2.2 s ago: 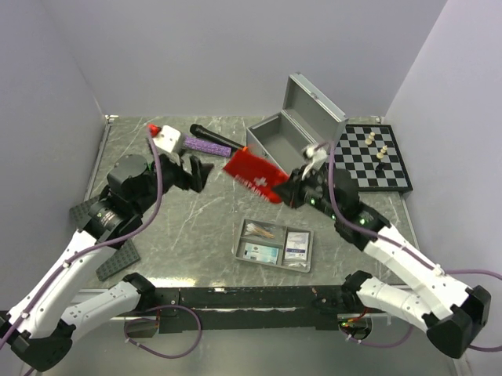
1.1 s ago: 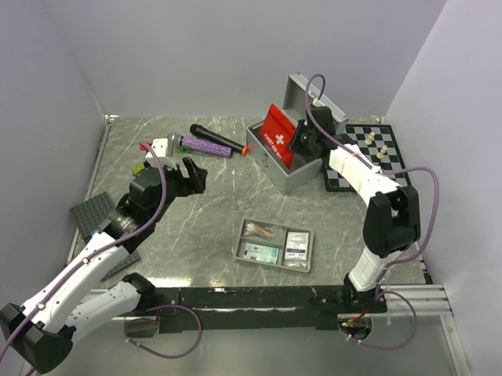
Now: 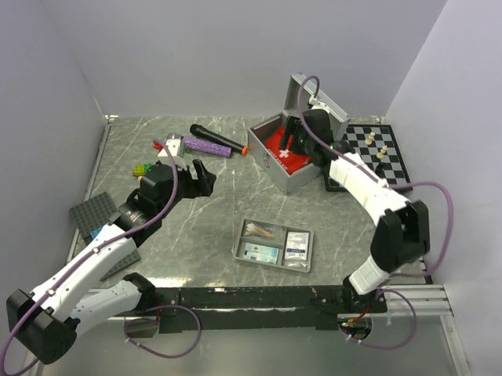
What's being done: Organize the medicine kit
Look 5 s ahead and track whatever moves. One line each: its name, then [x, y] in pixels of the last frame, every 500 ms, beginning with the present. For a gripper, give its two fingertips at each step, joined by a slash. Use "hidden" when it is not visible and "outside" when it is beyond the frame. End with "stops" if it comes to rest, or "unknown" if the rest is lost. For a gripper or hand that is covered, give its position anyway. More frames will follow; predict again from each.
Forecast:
red first aid pouch: [287, 152] [287, 152] [287, 152] [287, 152] [287, 153] [289, 162] [295, 178] stops
silver metal case: [297, 136] [297, 136] [297, 136] [297, 136] [297, 137] [301, 146] [309, 162] stops
robot's left gripper: [192, 175]/[214, 176] [197, 182]/[218, 183] [205, 205]/[221, 204] [206, 210]/[221, 208] [205, 212]/[221, 210] [207, 213]/[222, 211] [216, 217]/[229, 216] [262, 232]/[276, 237] [268, 240]/[279, 245] [272, 237]/[284, 242] [278, 248]/[287, 251]
robot's right gripper: [281, 142]/[301, 146] [273, 155]/[288, 155] [279, 205]/[293, 203] [279, 161]/[299, 162] [273, 170]/[290, 169] [282, 180]/[284, 180] [283, 199]/[287, 198] [292, 183]/[313, 182] [303, 194]/[323, 194] [306, 195]/[327, 195] [307, 197]/[327, 198]

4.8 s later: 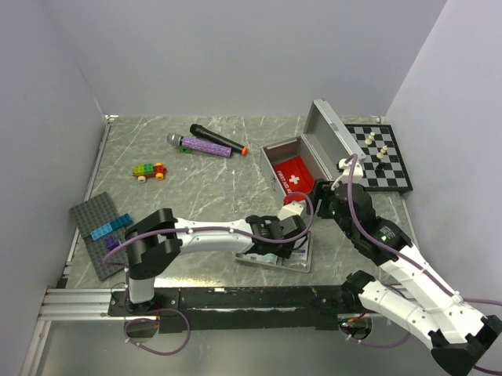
grey tray of medical supplies: [274, 245] [278, 243] [256, 237] [246, 195] [265, 163] [280, 156] [289, 163] [298, 169] stops
robot's left gripper: [279, 246]/[288, 250] [283, 250]/[283, 250] [258, 245]/[258, 245] [250, 205]/[250, 205] [265, 167]/[265, 167] [292, 152]/[292, 152] [304, 174]/[304, 174] [298, 174]/[298, 174] stops
robot's right gripper: [306, 196]/[326, 196] [309, 199]/[329, 199] [308, 197]/[328, 197] [307, 195]/[327, 196] [300, 209]/[318, 206] [293, 231]/[307, 223] stops

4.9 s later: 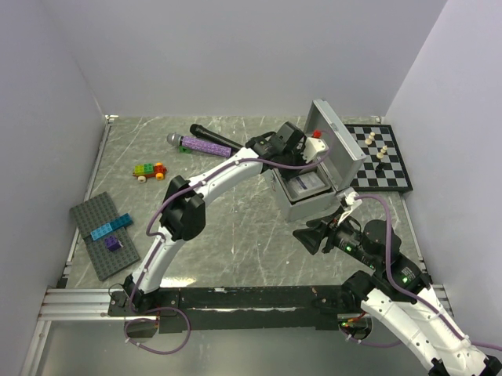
silver metal case: [310, 163] [310, 163] [310, 163] [310, 163] [310, 163] [310, 163] [306, 164] [303, 168] [300, 173] [299, 175] [297, 176]
robot's left gripper: [297, 176]/[297, 176] [299, 177]/[299, 177] [298, 176]/[301, 180] [276, 145]/[292, 158] [215, 168]/[237, 170] [214, 194]/[233, 194] [215, 202]/[232, 202] [216, 204]/[232, 203] [217, 205]/[233, 205] [217, 204]/[233, 204] [214, 213]/[229, 214]
robot's right gripper: [292, 231]/[305, 222] [293, 231]/[305, 222] [293, 231]/[306, 222] [301, 214]/[320, 210] [324, 156]/[353, 164] [347, 121]/[373, 136] [317, 126]/[341, 136] [302, 138]/[325, 147] [292, 147]/[315, 156] [304, 143]/[327, 153] [299, 133]/[318, 145]

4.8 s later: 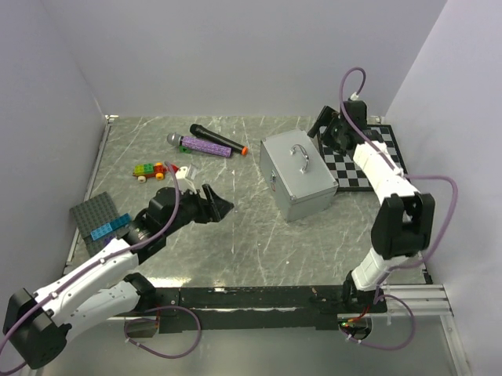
silver metal case: [299, 175] [294, 177] [276, 187] [265, 201] stops
robot's left gripper: [216, 204]/[232, 205] [211, 216]/[226, 218] [212, 220]/[227, 222] [213, 227]/[227, 229] [226, 226]/[234, 230] [235, 222]/[245, 228] [243, 219]/[253, 228] [245, 223]/[255, 231] [246, 226]/[255, 233] [247, 220]/[256, 228] [248, 220]/[256, 227]
robot's right gripper: [309, 134]/[330, 146] [288, 138]/[305, 147] [265, 149]/[280, 153] [250, 171]/[264, 172] [266, 149]/[286, 150] [263, 188]/[282, 186] [264, 197]/[283, 192] [267, 202]/[285, 197] stops

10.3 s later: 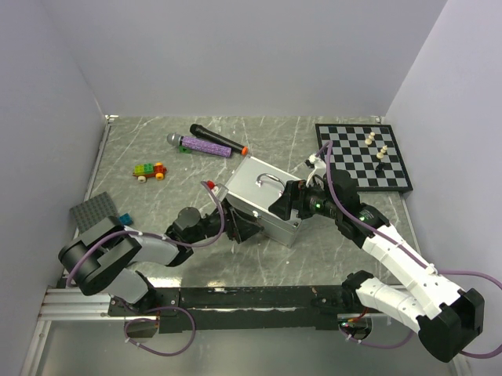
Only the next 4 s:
robot's left gripper: [256, 219]/[264, 228] [257, 218]/[265, 227] [257, 217]/[264, 225] [258, 213]/[266, 222] [250, 206]/[258, 217] [254, 225]/[258, 228] [257, 222]/[260, 223] [252, 226]/[255, 227] [195, 194]/[214, 190]
robot's right gripper: [269, 208]/[288, 204] [270, 208]/[289, 204] [270, 208]/[289, 204] [270, 208]/[289, 204] [270, 208]/[289, 204] [271, 208]/[288, 205] [270, 208]/[288, 205] [271, 208]/[290, 205] [299, 199]/[324, 200]

